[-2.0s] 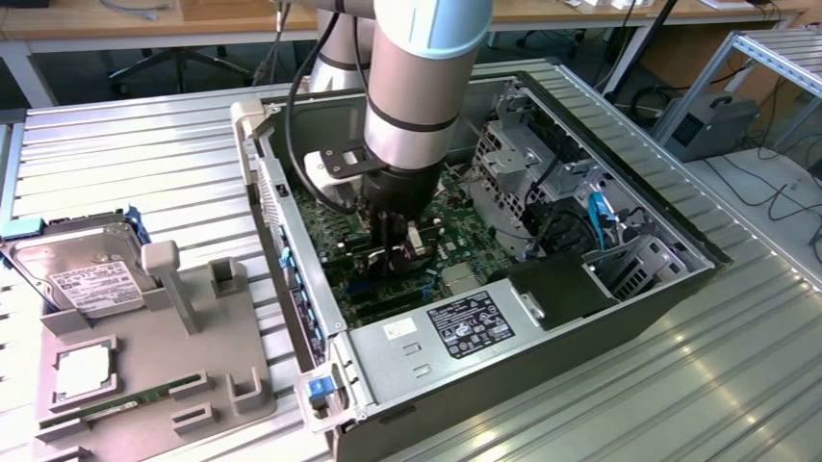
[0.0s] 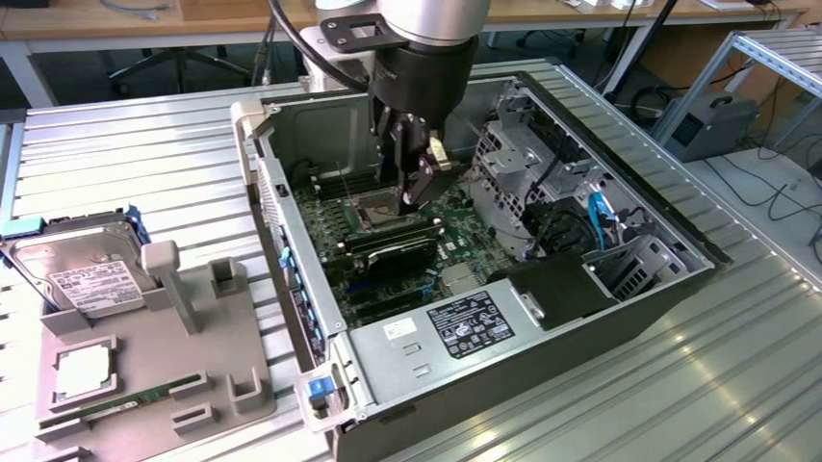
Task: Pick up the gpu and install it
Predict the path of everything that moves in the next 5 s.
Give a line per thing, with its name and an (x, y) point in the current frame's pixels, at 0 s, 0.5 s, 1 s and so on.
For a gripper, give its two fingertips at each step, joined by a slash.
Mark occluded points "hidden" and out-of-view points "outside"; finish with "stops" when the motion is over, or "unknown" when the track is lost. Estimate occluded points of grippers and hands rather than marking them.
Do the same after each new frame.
gripper: (388, 179)/(404, 209) (388, 179)/(404, 209) (388, 179)/(404, 209) (390, 183)/(402, 205) (395, 194)/(396, 195) (398, 194)/(399, 194) (397, 200)/(397, 201) (394, 213)/(394, 214) (393, 218)/(393, 219) (392, 223)/(392, 223) (392, 225)/(392, 226)

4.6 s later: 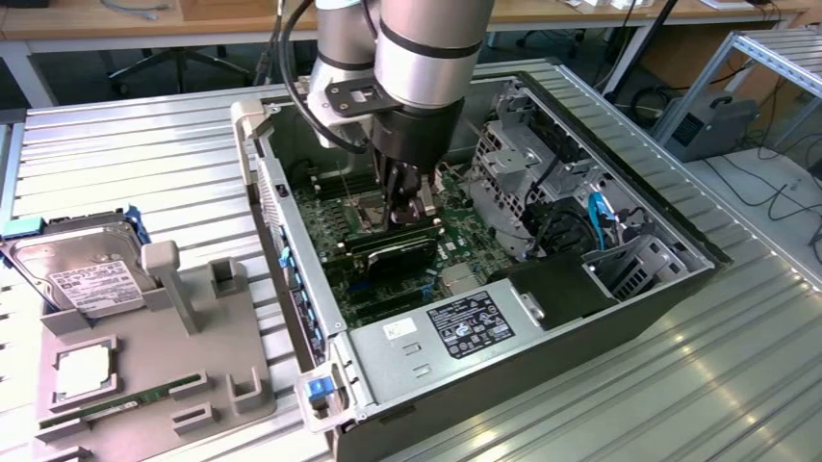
gripper: (392, 223)/(392, 224) (392, 226)/(392, 227) (390, 234)/(390, 234) (389, 237)/(389, 237) (387, 239)/(387, 240) stops

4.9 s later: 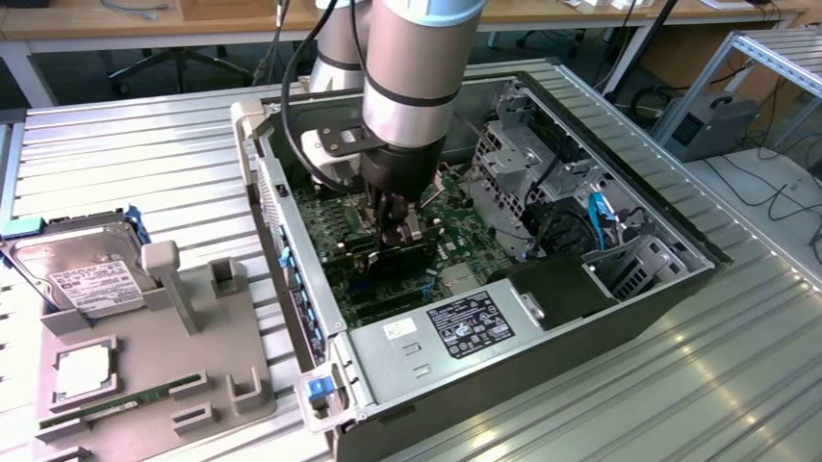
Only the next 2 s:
gripper: (383, 244)/(383, 244) (385, 233)/(385, 234) (386, 223)/(387, 223) (390, 201)/(391, 201) (393, 186)/(393, 187)

